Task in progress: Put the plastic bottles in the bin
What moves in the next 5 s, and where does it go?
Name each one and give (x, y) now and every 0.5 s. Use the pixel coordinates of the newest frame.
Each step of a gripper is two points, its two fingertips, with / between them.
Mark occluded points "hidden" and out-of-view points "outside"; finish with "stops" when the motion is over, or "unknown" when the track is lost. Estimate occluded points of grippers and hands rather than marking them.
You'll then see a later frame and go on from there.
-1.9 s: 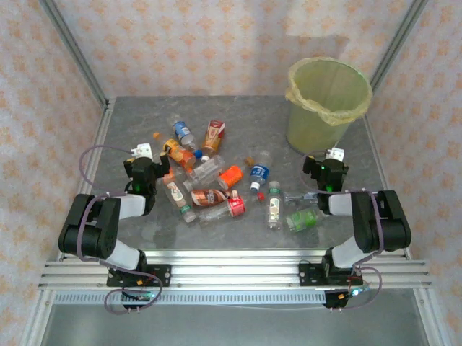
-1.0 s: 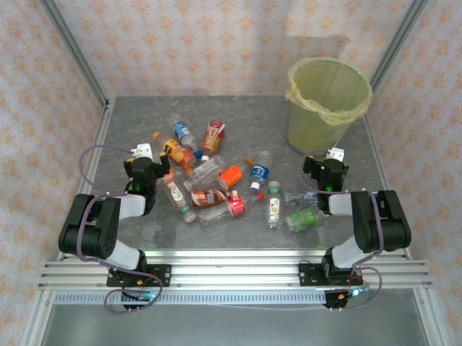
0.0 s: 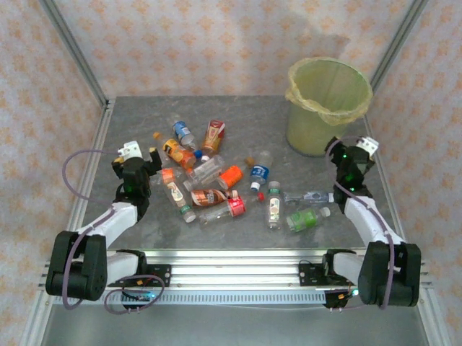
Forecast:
green bin with yellow liner: (326, 105) (326, 105) (326, 105) (322, 103) (309, 103) (294, 104) (280, 103) (266, 103) (257, 102) stops
robot's left gripper: (123, 157)/(149, 150) (120, 158)/(147, 151) (121, 160)/(148, 153) (121, 156)/(149, 150) (123, 153)/(150, 148) (127, 148)/(155, 144) (127, 148)/(155, 144) (127, 148)/(155, 144) (127, 148)/(155, 144) (126, 146)/(154, 141) (120, 143)/(148, 136)
robot's right gripper: (339, 140)/(362, 154) (369, 138)/(379, 157) (368, 124)/(371, 138) (361, 107)/(364, 121) (344, 98)/(348, 112) (320, 97)/(326, 111) (305, 90)/(311, 103) (285, 83)/(292, 95) (274, 84)/(281, 96) (274, 90)/(285, 104) (314, 81)/(328, 99)

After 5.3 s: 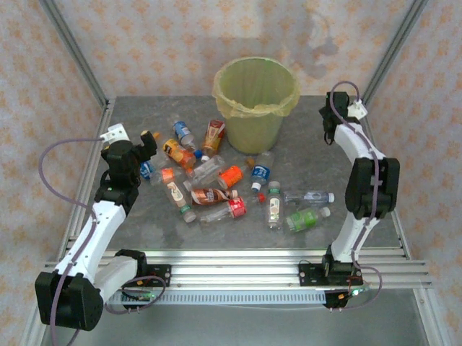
green-label bottle: (306, 219) (306, 219) (306, 219) (306, 220) (307, 221) (310, 215) (318, 170) (275, 84) (267, 88) (261, 92) hidden
robot's left gripper: (116, 144)/(143, 133) (121, 149)/(147, 137) (125, 151)/(150, 139) (126, 154)/(151, 142) stops
robot's right gripper: (332, 111)/(346, 131) (340, 154)/(356, 177) (329, 202)/(344, 226) (304, 211)/(324, 231) (300, 213)/(317, 230) (309, 213)/(317, 221) (313, 158)/(325, 165) (270, 71)/(283, 75) (256, 73)/(267, 75) (251, 88)/(264, 88) (254, 106)/(268, 104)

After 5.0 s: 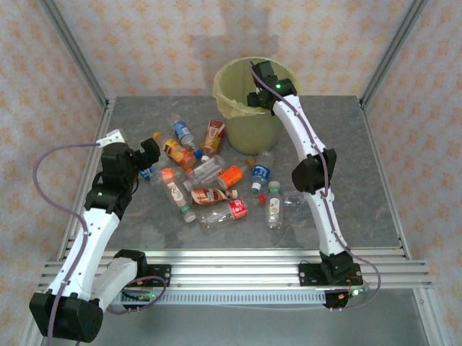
clear bottle with white cap: (308, 197) (308, 197) (308, 197) (308, 197) (308, 197) (308, 197) (308, 197) (308, 197) (308, 197) (308, 193) (300, 168)
robot's left gripper: (124, 154)/(149, 142) (124, 154)/(149, 142) (124, 154)/(149, 141) (121, 153)/(146, 140) (128, 148)/(155, 139) stops
robot's right gripper: (254, 105)/(268, 104) (251, 116)/(266, 113) (246, 120)/(262, 118) (246, 91)/(272, 89) (277, 66)/(308, 70) (315, 142)/(345, 153) (308, 189)/(332, 205) (305, 189)/(322, 209) (298, 190)/(315, 209) (304, 195)/(316, 208) (312, 172)/(321, 178)

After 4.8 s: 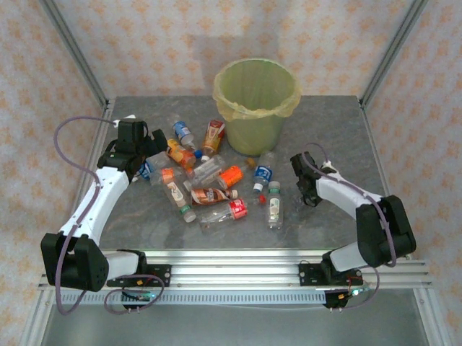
clear bottle with white cap: (307, 189) (291, 138) (274, 87) (263, 76) (255, 90) (252, 95) hidden hidden hidden hidden hidden
robot's right gripper: (310, 186)/(317, 192) (311, 125)/(321, 130) (277, 65)/(287, 67) (251, 79)/(260, 79) (246, 95)/(256, 95) (244, 98)/(259, 97) (242, 97)/(263, 95) (247, 73)/(275, 71) (272, 99)/(303, 100) (299, 152)/(329, 161) (290, 193)/(317, 201)

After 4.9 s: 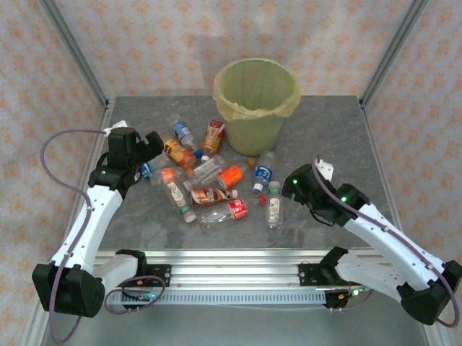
white-label bottle with green neck: (274, 206) (274, 206) (274, 206) (277, 205) (277, 181) (274, 141) (270, 101) (262, 77) (252, 79) (248, 90) (246, 96)
robot's right gripper: (292, 185)/(320, 194) (273, 202)/(299, 207) (267, 206)/(288, 209) (272, 203)/(291, 207) (277, 204)/(291, 206) (285, 170)/(300, 174) (266, 104)/(283, 106) (252, 67)/(268, 69) (243, 81)/(257, 82) (240, 92)/(254, 93) (241, 101)/(254, 101)

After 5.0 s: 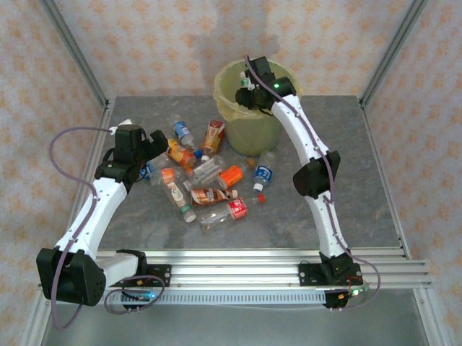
blue-label bottle with white cap: (263, 172) (263, 172) (263, 172) (263, 172) (263, 172) (263, 172) (263, 172) (263, 172) (272, 170) (279, 168) (287, 167)
robot's right gripper: (241, 102)/(254, 101) (239, 108)/(255, 107) (237, 108)/(258, 106) (245, 89)/(268, 88) (255, 91)/(280, 91) (277, 129)/(303, 132) (269, 163)/(293, 168) (260, 169)/(282, 175) (266, 168)/(283, 174) (272, 169)/(286, 175) (280, 164)/(294, 169)

